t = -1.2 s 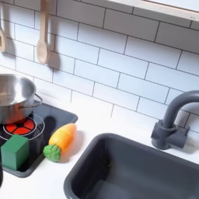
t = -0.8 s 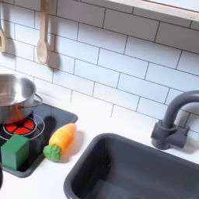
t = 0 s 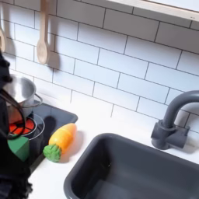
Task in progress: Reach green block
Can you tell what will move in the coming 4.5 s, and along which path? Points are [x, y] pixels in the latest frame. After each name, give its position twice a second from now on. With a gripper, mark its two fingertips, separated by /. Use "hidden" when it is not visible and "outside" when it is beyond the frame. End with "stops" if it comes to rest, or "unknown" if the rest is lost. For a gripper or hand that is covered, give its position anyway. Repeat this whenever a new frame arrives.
gripper: outside/[8, 195] outside/[10, 166] outside/[15, 148] outside/[15, 136] outside/[19, 136] outside/[22, 138] outside/[23, 141] outside/[23, 148] [1, 146]/[26, 156] [3, 151]/[28, 160]

